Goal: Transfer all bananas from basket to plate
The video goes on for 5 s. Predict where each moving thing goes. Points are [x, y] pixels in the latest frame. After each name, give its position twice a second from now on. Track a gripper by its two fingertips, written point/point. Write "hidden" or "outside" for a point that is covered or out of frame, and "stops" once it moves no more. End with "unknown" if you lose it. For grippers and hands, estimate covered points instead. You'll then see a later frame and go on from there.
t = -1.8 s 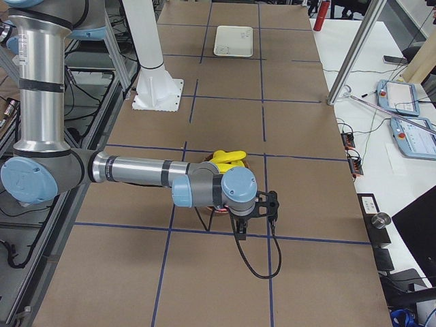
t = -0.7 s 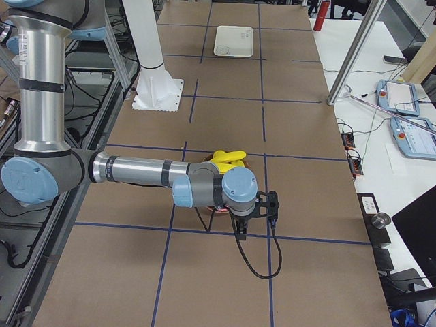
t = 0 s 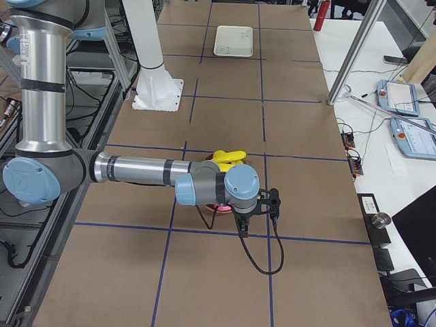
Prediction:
short yellow banana: [228, 157] hidden hidden [228, 157] [228, 157] [228, 157] [228, 157] [228, 157] [228, 157] [228, 157] [231, 147]
robot's right gripper: [244, 205]/[244, 230] [252, 189]/[254, 213] [249, 150]/[253, 170] [244, 135]/[245, 154] [237, 134]/[238, 153] [232, 138]/[233, 152] [227, 145]/[230, 158] [225, 148]/[228, 161] [222, 149]/[225, 162] stops

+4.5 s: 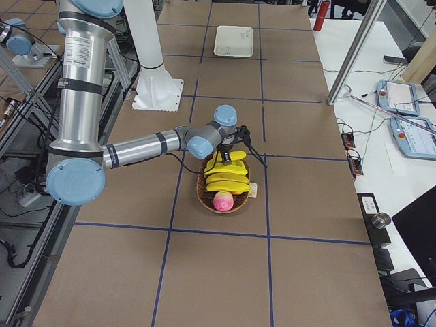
short yellow banana: [228, 157] [231, 147] [233, 138] [235, 127] [237, 110] [239, 92] [239, 79] [238, 72] [235, 69] [233, 68] [231, 67]
robot's left gripper: outside outside outside outside outside [254, 15]/[256, 15] [252, 41]/[257, 38] [238, 61]/[244, 55] [230, 67]/[235, 60] stops
robot's right gripper: [222, 152]/[225, 163] [223, 152]/[225, 160] [226, 143]/[228, 151] [231, 120]/[233, 128] [233, 93]/[234, 100] [234, 80]/[233, 87] [233, 77]/[233, 84] [230, 68]/[230, 76] [228, 66]/[228, 73] [224, 65]/[224, 72] [222, 64]/[223, 71]

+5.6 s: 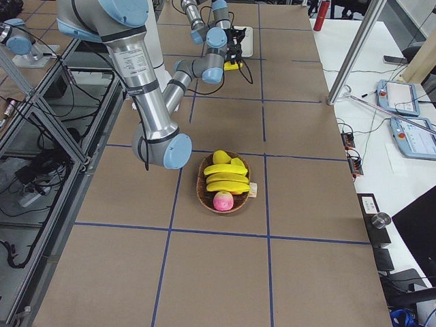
short yellow banana: [230, 67] [231, 67] [232, 67] [234, 54] [236, 38] [238, 27] [238, 28] stops
robot's left gripper: [227, 71]/[232, 65] [229, 70]/[231, 68] [231, 70]/[233, 68] [240, 62]/[241, 63] [239, 41]/[240, 43] [241, 27]/[241, 31] [241, 28]/[242, 32] [241, 29]/[241, 33] [240, 27]/[241, 33] [240, 22]/[242, 29] [242, 17]/[244, 24]
robot's right gripper: [221, 63]/[221, 71] [220, 61]/[220, 72] [220, 56]/[220, 73] [224, 56]/[224, 73] [231, 60]/[230, 77] [239, 75]/[238, 92] [241, 82]/[241, 99] [241, 82]/[241, 99] [241, 82]/[240, 99] [242, 89]/[242, 106] [239, 117]/[240, 134]

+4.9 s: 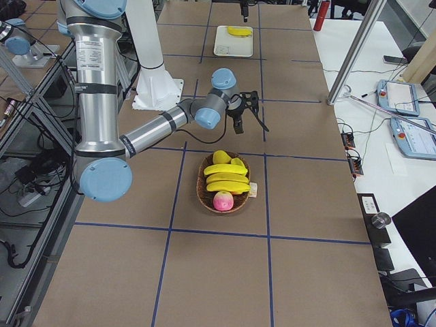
bright yellow banana: [225, 169] [225, 169] [225, 169] [225, 169] [225, 169] [225, 169] [225, 167] [225, 163] [233, 138] [239, 112] [242, 93]
robot's left gripper: [242, 16]/[244, 22] [236, 30]/[239, 37] [231, 39]/[235, 46] [230, 41]/[234, 47] [230, 41]/[234, 47] [230, 42]/[234, 48] [227, 44]/[231, 50] [226, 45]/[231, 51] [226, 45]/[230, 51] [227, 46]/[231, 52] [232, 54]/[235, 54]
robot's right gripper: [241, 112]/[242, 129] [229, 135]/[230, 152] [226, 148]/[225, 165] [222, 154]/[220, 171] [220, 156]/[218, 173] [219, 160]/[217, 173] [218, 162]/[217, 173] [217, 160]/[217, 167] [221, 136]/[220, 143] [232, 104]/[233, 111] [235, 82]/[236, 89]

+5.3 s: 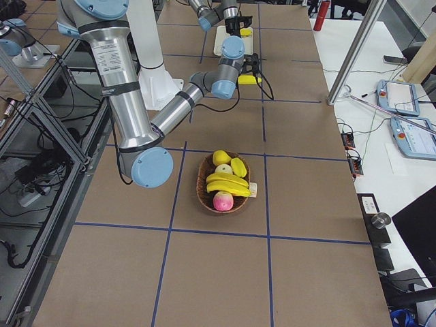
bright yellow banana: [244, 80] [237, 75] [230, 70] [227, 68] [226, 68] [226, 69] [227, 69] [229, 70] [235, 62] [234, 52] [231, 42]
robot's left gripper: [234, 60]/[238, 55] [235, 63]/[239, 56] [234, 66]/[238, 60] [227, 71]/[231, 64] [224, 72]/[228, 67] [226, 73]/[227, 71] [226, 74]/[227, 71] [229, 74]/[231, 73] [237, 65]/[239, 66] [235, 47]/[236, 49] [232, 36]/[233, 38]
robot's right gripper: [231, 73]/[231, 80] [222, 69]/[222, 76] [216, 66]/[217, 72] [216, 65]/[217, 72] [216, 65]/[216, 72] [216, 64]/[216, 71] [215, 58]/[217, 75] [214, 55]/[216, 72] [219, 63]/[220, 81] [222, 76]/[222, 93] [222, 79]/[222, 97]

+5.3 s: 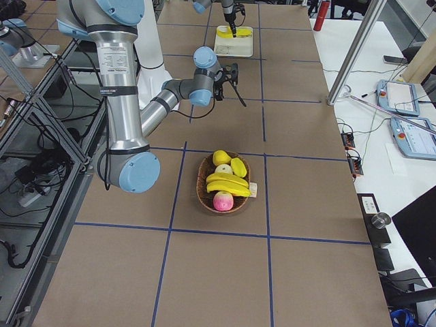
robot's left gripper: [232, 35]/[233, 37] [238, 36]/[238, 38] [239, 33]/[239, 39] [241, 31]/[241, 38] [241, 33]/[244, 36] [236, 48]/[240, 49] [235, 51]/[239, 53] stops
robot's right gripper: [222, 80]/[222, 97] [221, 79]/[221, 96] [221, 79]/[221, 96] [223, 84]/[223, 102] [225, 114]/[225, 131] [219, 145]/[220, 162] [219, 161]/[218, 176] [219, 165]/[218, 180] [217, 169]/[217, 181] [217, 171]/[217, 182] [217, 173]/[217, 181]

